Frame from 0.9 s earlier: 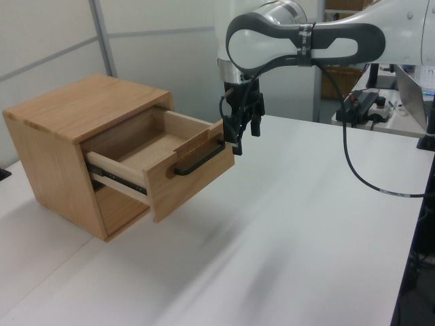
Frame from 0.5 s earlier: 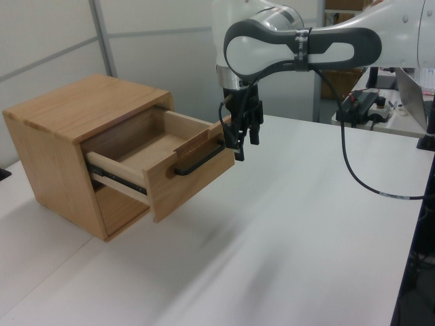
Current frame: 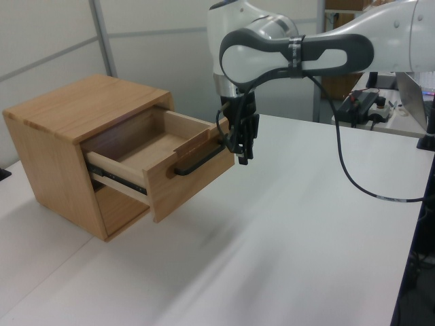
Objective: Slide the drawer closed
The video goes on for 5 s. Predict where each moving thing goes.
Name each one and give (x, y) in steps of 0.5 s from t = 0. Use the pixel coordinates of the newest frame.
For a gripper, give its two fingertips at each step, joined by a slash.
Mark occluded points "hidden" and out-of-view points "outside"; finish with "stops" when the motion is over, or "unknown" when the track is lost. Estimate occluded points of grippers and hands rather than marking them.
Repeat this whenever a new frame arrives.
wooden drawer with black handle: (163, 159) (163, 159) (153, 155) (145, 151) (141, 149) (134, 146) (132, 145) (130, 144) stops
gripper: (248, 159)/(242, 165) (229, 162)/(228, 162) (206, 162)/(206, 162) (187, 152)/(186, 152) (172, 136)/(172, 136) (156, 134)/(155, 134) (147, 128)/(147, 128) (145, 128)/(144, 128) (143, 124)/(143, 124) (152, 120)/(152, 120) (180, 145)/(179, 145)

